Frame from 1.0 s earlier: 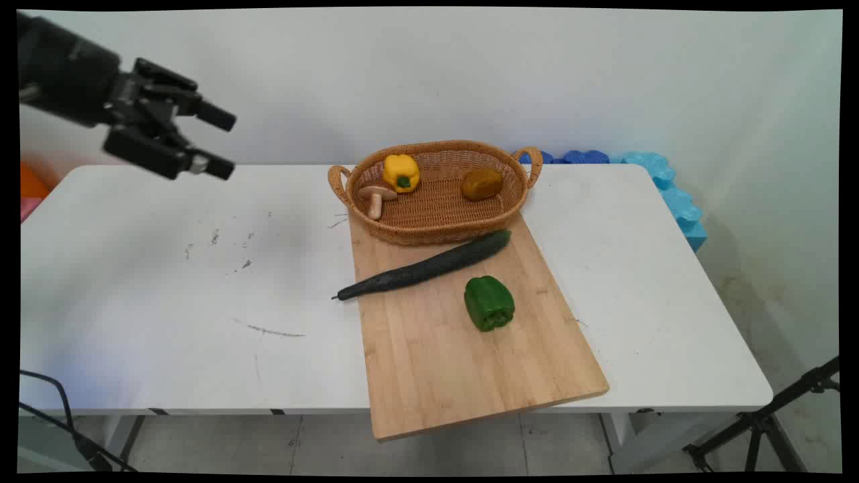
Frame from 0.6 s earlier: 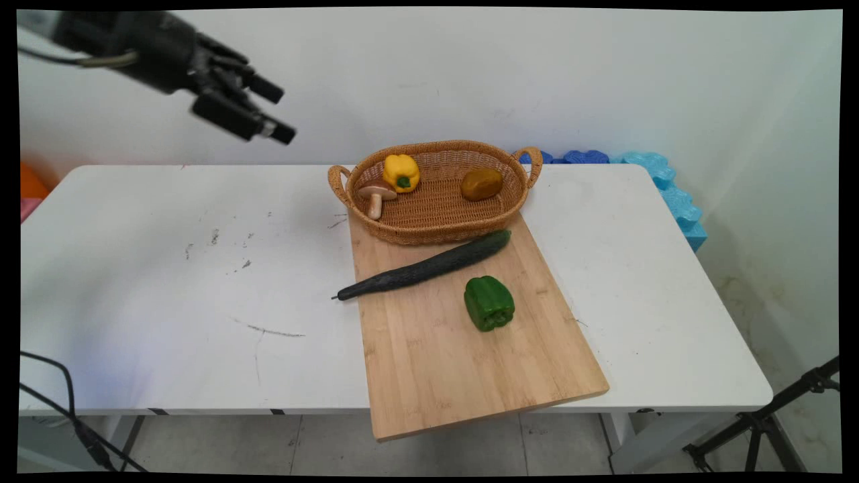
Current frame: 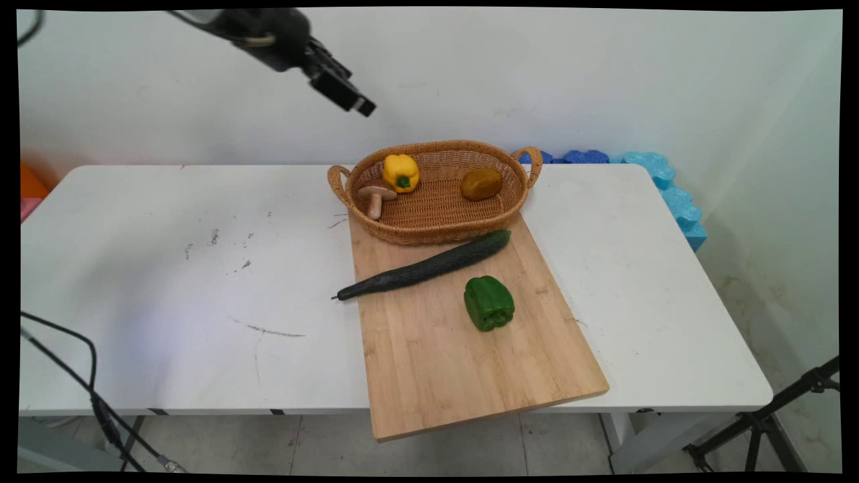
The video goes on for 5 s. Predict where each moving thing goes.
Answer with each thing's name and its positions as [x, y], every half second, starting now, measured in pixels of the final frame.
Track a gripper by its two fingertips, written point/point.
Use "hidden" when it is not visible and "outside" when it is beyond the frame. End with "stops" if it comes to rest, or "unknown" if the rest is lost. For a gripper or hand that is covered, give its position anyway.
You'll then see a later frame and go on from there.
brown kiwi fruit: [482, 184] [482, 184] [482, 184] [482, 184] [482, 184] [482, 184] [482, 185] [480, 182] [478, 162] [471, 151] [452, 176]
black two-finger gripper: [361, 95]/[372, 110] [416, 109]/[421, 121] [456, 134]/[458, 146] [467, 146]/[469, 159] [477, 157]/[480, 172] [487, 168]/[490, 184] [486, 171]/[489, 185] [486, 171]/[487, 183] [484, 152]/[486, 164] [477, 141]/[479, 153] [459, 167]/[460, 181]

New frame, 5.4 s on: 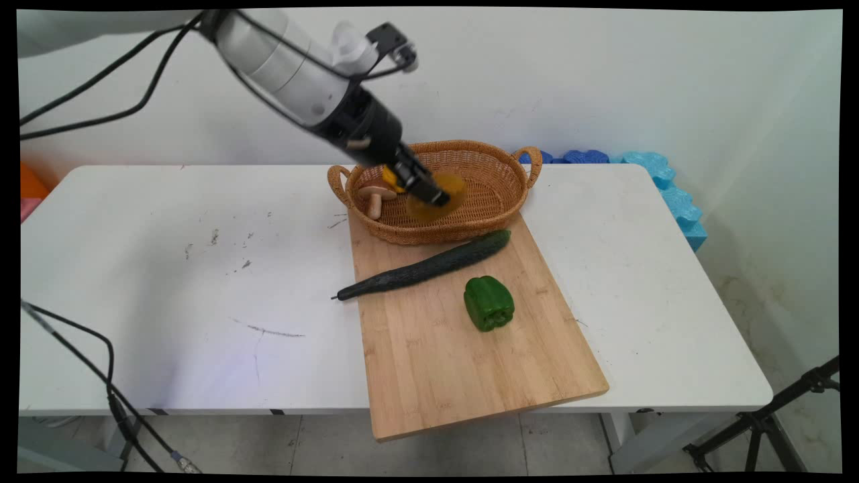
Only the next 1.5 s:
brown kiwi fruit: [436, 196] [416, 246] [406, 284] [401, 303]
black two-finger gripper: [444, 188]/[444, 203] [422, 237]/[421, 252] [411, 276]/[410, 291] [407, 295]/[405, 310]

